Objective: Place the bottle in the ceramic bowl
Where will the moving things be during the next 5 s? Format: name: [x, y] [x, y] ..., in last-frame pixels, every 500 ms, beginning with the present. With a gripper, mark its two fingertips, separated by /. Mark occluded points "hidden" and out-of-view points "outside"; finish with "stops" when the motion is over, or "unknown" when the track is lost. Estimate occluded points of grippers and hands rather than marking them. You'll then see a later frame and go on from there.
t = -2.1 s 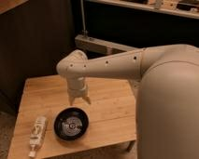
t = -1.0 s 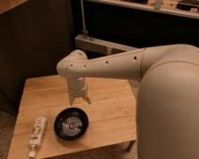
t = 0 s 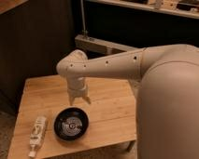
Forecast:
robot's right gripper: [70, 103]/[89, 101] [70, 103]/[89, 101] [67, 96]/[86, 95] [65, 90]/[83, 91] [58, 91]/[76, 92] [49, 100]/[69, 102] [46, 102]/[66, 105] [47, 97]/[66, 101] [42, 97]/[61, 101] [33, 110]/[53, 113] [30, 113]/[50, 115]

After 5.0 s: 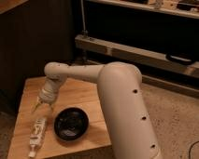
clear plastic bottle: [37, 135] [37, 135] [37, 135] [37, 135] [37, 135] [37, 135] [37, 135] [38, 135] [37, 135] [35, 134] [35, 126]
robot's right gripper: [30, 113]/[50, 115] [29, 115]/[49, 116] [30, 119]/[50, 120] [30, 120]/[50, 121] [25, 124]/[46, 123] [26, 123]/[46, 123] [27, 124]/[47, 123] [32, 124]/[46, 124] [38, 124]/[42, 124] [37, 124]/[41, 123] [34, 116]/[40, 116]

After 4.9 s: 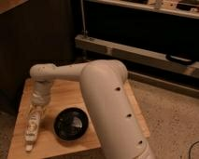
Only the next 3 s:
clear plastic bottle: [33, 128] [42, 121] [56, 121] [63, 117] [64, 117] [68, 118] [72, 118]
robot's right gripper: [35, 118]/[40, 118] [44, 112]/[49, 112] [60, 112]/[65, 112] [66, 109]/[71, 110] [67, 109]/[71, 110] [69, 108]/[81, 111] [64, 106]/[85, 111]

